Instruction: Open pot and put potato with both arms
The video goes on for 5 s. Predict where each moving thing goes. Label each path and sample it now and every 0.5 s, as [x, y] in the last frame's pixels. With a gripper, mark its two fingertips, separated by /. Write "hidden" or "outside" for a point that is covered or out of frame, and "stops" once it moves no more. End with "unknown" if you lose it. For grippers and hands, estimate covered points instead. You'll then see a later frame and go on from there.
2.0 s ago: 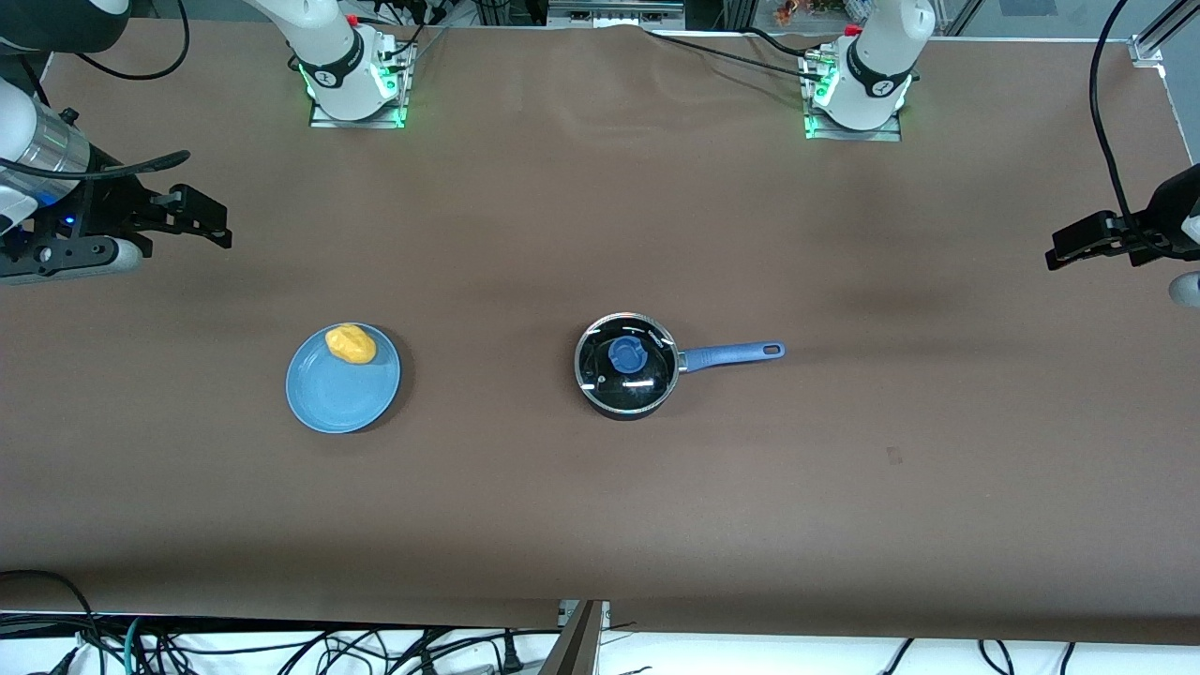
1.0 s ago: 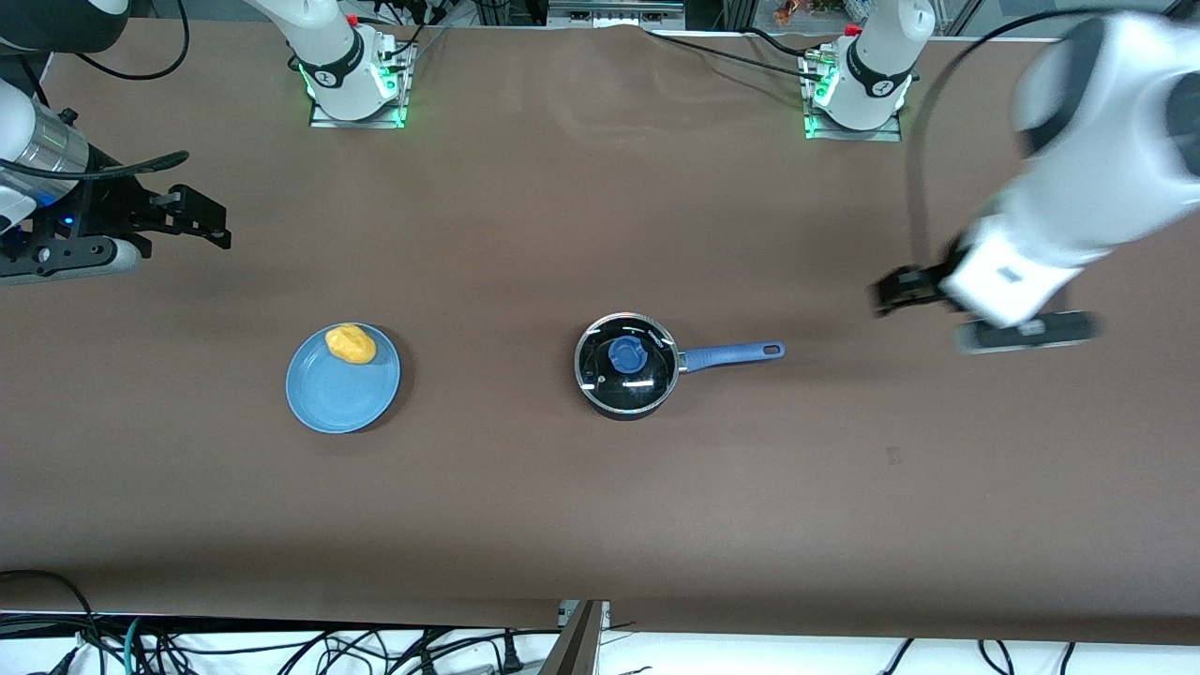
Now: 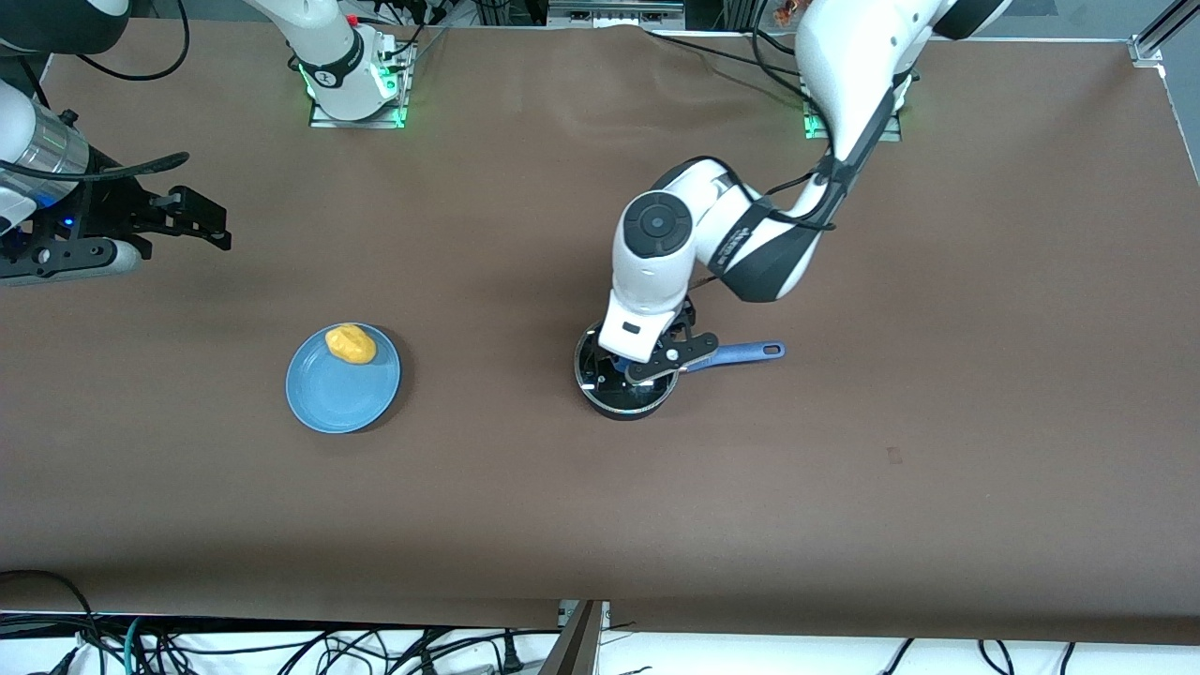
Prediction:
glass lid with blue knob: [626, 362] [626, 362] [626, 362] [628, 362] [670, 384] [812, 403] [926, 419] [924, 428] [914, 433] stops
robot's left gripper: [615, 355]/[666, 335] [603, 359]/[652, 340] [608, 359]/[646, 344] [611, 360]/[642, 347] [644, 380]/[678, 367] [796, 398]/[836, 395] [933, 412]/[970, 418] [916, 419]/[950, 424] [907, 424]/[943, 429] [934, 391]/[991, 398] [1005, 302]/[1075, 307]

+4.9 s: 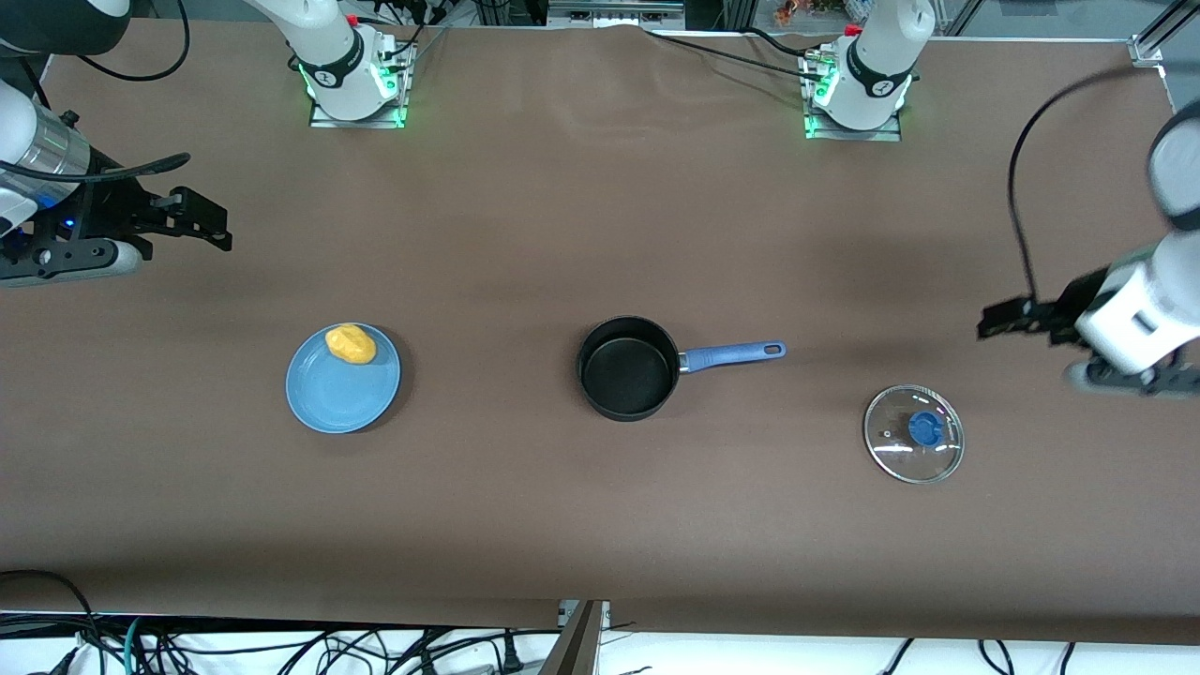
yellow potato: [351, 343] [351, 343] [351, 343] [351, 343] [349, 343] [351, 341] [440, 321] [577, 312] [620, 357] [621, 376] [623, 369]
robot's left gripper: [981, 331]/[1047, 336] [1052, 265]/[1126, 267] [1036, 264]/[1109, 262] stops
robot's right gripper: [154, 252]/[226, 244] [236, 306]/[297, 298] [304, 365]/[356, 351] [326, 363]/[372, 343] [327, 362]/[370, 341] [336, 360]/[363, 349] [413, 337]/[439, 336] [563, 318]/[588, 329] [605, 341]/[629, 354] [584, 351]/[628, 371] [455, 369]/[509, 383]

